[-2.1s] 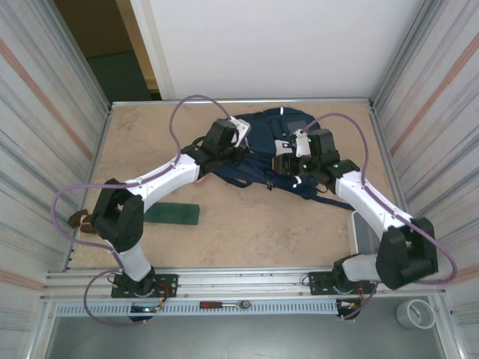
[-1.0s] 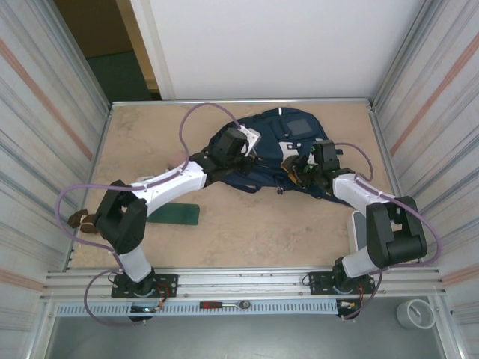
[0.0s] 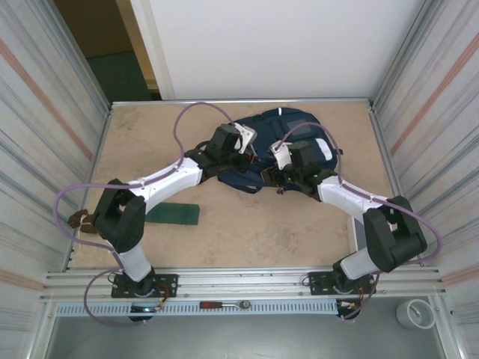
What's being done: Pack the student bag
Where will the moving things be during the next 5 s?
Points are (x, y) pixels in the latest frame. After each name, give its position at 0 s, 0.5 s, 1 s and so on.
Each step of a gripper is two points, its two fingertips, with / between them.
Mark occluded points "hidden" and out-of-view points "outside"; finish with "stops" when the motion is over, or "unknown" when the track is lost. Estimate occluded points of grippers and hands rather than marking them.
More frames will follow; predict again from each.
robot's left gripper: (251, 156)/(252, 156) (248, 154)/(248, 154) (232, 144)/(233, 144) (231, 149)/(232, 149) (253, 156)/(253, 157) (252, 157)/(253, 157) (251, 155)/(251, 156) (250, 155)/(250, 156) (242, 154)/(243, 154) (233, 152)/(234, 152) (233, 153)/(233, 153)
robot's right gripper: (265, 172)/(276, 165) (269, 169)/(269, 168) (273, 170)/(274, 170) (273, 167)/(276, 165) (286, 169)/(297, 166) (264, 174)/(275, 166) (263, 170)/(273, 161) (258, 171)/(265, 164) (272, 171)/(272, 171) (288, 170)/(291, 169) (260, 172)/(273, 162)

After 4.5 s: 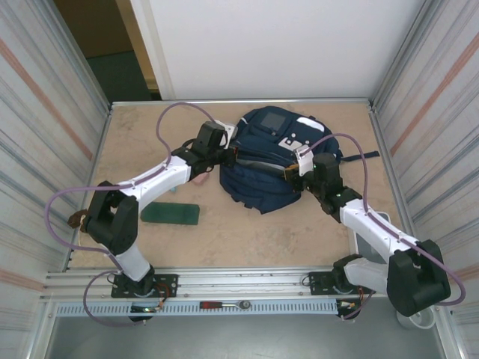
navy blue backpack: (275, 158) (275, 158) (275, 158) (270, 161) (266, 165) (271, 167) (273, 166) (276, 165) (274, 162) (272, 161) (269, 161)
robot's left gripper: (233, 152)/(234, 152) (233, 153)/(233, 153) (232, 154)/(233, 154) (230, 153)/(231, 153) (221, 155)/(221, 155) (226, 153)/(227, 153) (229, 142)/(230, 142) (234, 139)/(235, 139) (198, 136)/(210, 135) (174, 156)/(193, 153) (181, 172)/(204, 168)
robot's right gripper: (289, 170)/(291, 169) (261, 172)/(273, 162) (249, 172)/(254, 167) (261, 170)/(261, 169) (256, 171)/(256, 171) (274, 174)/(274, 174) (277, 173)/(277, 173) (278, 171)/(279, 171) (271, 156)/(271, 156) (263, 139)/(263, 139) (263, 145)/(263, 145)

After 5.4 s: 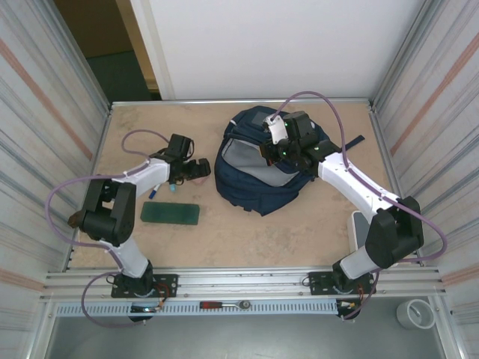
pink case: (190, 169) (193, 162) (194, 159) (194, 156) (230, 160) (251, 156) (254, 147) (256, 146) (259, 147) (261, 146) (265, 143)
robot's left gripper: (182, 176)/(205, 171) (185, 167)/(207, 162) (186, 161)/(206, 157) (187, 160)/(204, 158) (225, 159)/(242, 160) (246, 153)/(262, 155) (247, 148)/(263, 143) (247, 157)/(264, 151) (252, 154)/(265, 150) (244, 155)/(259, 150) (263, 148)/(271, 144)
robot's right gripper: (262, 147)/(262, 147) (262, 148)/(262, 148) (261, 149)/(261, 149) (267, 145)/(267, 144) (274, 120)/(275, 120) (269, 115)/(269, 115) (265, 115)/(265, 115) stops

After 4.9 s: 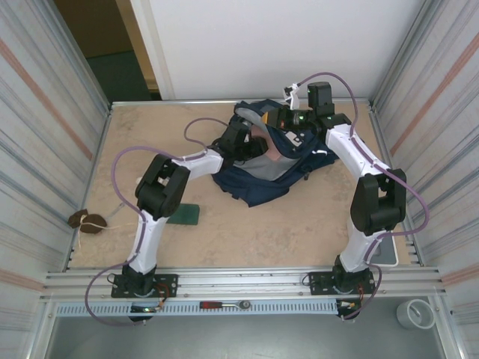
dark green case: (170, 213) (170, 213) (170, 213) (170, 213) (170, 213) (190, 207) (209, 202) stops
robot's left gripper: (259, 150)/(267, 147) (265, 148)/(274, 145) (212, 160)/(232, 158) (153, 203)/(181, 199) (159, 215)/(183, 209) (180, 211)/(203, 206) (203, 193)/(228, 199) (202, 185)/(216, 208) (204, 188)/(209, 213) (211, 191)/(213, 209) (209, 192)/(212, 208)
robot's right gripper: (264, 119)/(264, 119) (264, 119)/(264, 119) (266, 121)/(266, 121) (264, 123)/(264, 123) (262, 126)/(262, 126) (262, 132)/(262, 132) (269, 131)/(269, 131) (269, 131)/(269, 131) (269, 138)/(270, 138) stops

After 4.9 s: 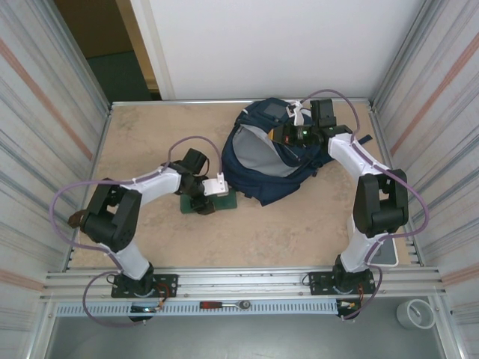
dark green case: (209, 202) (218, 189) (251, 165) (260, 162) (270, 158) (272, 158) (273, 159) (273, 161) hidden hidden hidden
robot's left gripper: (210, 194)/(213, 209) (219, 181)/(220, 200) (254, 155)/(249, 173) (269, 147)/(263, 164) (267, 143)/(262, 162) (263, 148)/(259, 167) (239, 145)/(251, 164) (210, 159)/(228, 158) (223, 155)/(239, 152) (238, 160)/(249, 157) (261, 194)/(274, 195)
robot's right gripper: (270, 136)/(270, 136) (274, 135)/(274, 135) (274, 130)/(274, 130) (274, 123)/(274, 124) (274, 124)/(274, 124) (273, 127)/(273, 127) (275, 136)/(275, 136) (278, 164)/(284, 167) (318, 146)/(331, 157) (311, 145)/(323, 160) (289, 129)/(302, 138)

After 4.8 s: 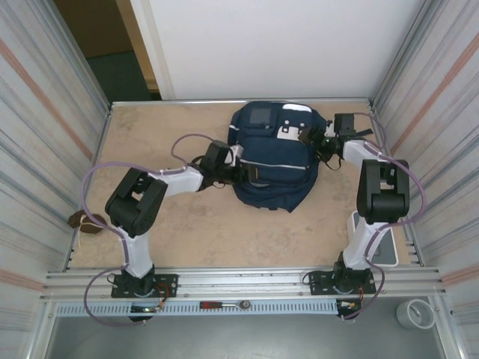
navy blue backpack: (275, 154) (270, 156) (265, 157) (260, 158) (257, 156) stops
robot's left gripper: (246, 177)/(257, 176) (283, 202)/(295, 211) (220, 154)/(238, 160) (204, 164)/(218, 163) (215, 189)/(231, 194) (202, 164)/(225, 176) (194, 155)/(220, 165) (208, 162)/(231, 174) (235, 175)/(248, 196) (239, 177)/(245, 190) (244, 185)/(245, 186)
robot's right gripper: (301, 139)/(313, 151) (282, 122)/(297, 131) (301, 152)/(318, 160) (298, 159)/(312, 168) (296, 134)/(310, 141) (292, 133)/(320, 130) (316, 154)/(345, 157) (296, 166)/(322, 169) (290, 174)/(316, 176) (291, 177)/(317, 179) (285, 185)/(308, 183)

